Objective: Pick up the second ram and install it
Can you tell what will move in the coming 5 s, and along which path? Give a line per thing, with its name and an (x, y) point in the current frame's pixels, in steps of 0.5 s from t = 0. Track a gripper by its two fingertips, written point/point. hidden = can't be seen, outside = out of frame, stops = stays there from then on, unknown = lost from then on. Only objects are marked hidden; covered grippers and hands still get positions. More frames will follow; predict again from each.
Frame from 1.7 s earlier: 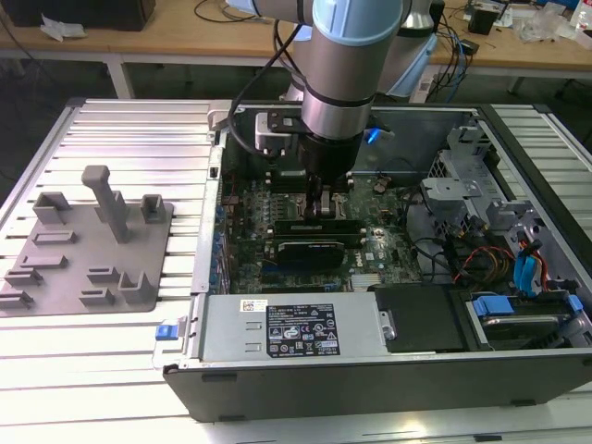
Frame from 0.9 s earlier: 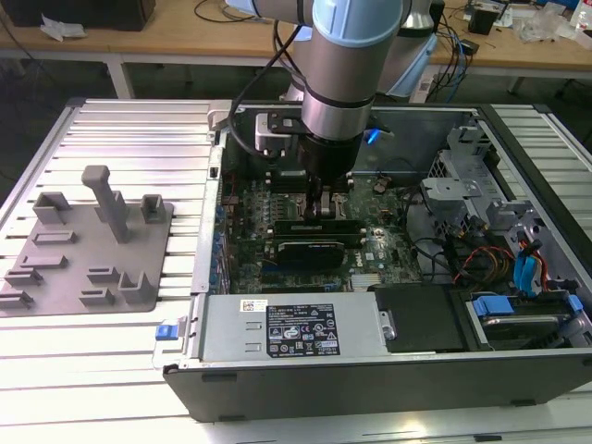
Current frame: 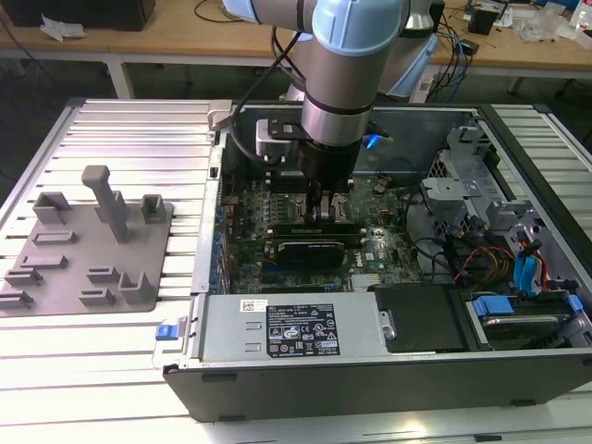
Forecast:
gripper: (308, 236)/(308, 236) (308, 237)/(308, 237) (309, 228)/(309, 232) (309, 225)/(310, 229) (324, 225)/(324, 229) (323, 227)/(323, 227) (322, 227)/(322, 227) (322, 227)/(322, 227) (322, 227)/(322, 227) (327, 227)/(327, 227) (335, 227)/(335, 227)

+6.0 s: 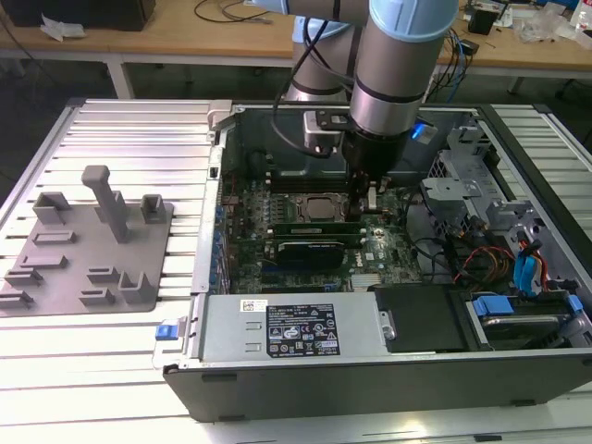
gripper: (347, 230)/(347, 230) (351, 230)/(351, 230) (351, 233)/(351, 233) (351, 234)/(351, 234) (350, 235)/(350, 235) (352, 229)/(352, 229) (352, 227)/(352, 227) (332, 227)/(332, 227) (318, 227)/(318, 227) (305, 228)/(305, 228) (296, 230)/(296, 230)

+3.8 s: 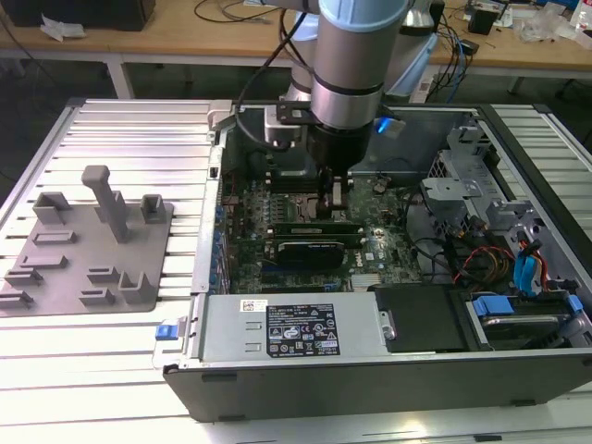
gripper: (324, 226)/(324, 226) (311, 228)/(311, 228) (297, 229)/(297, 229) (295, 231)/(295, 231) (294, 231)/(294, 231) (294, 232)/(294, 232) (294, 234)/(294, 234) (294, 234)/(294, 234) (295, 226)/(295, 226) (301, 226)/(301, 226) (317, 226)/(317, 226)

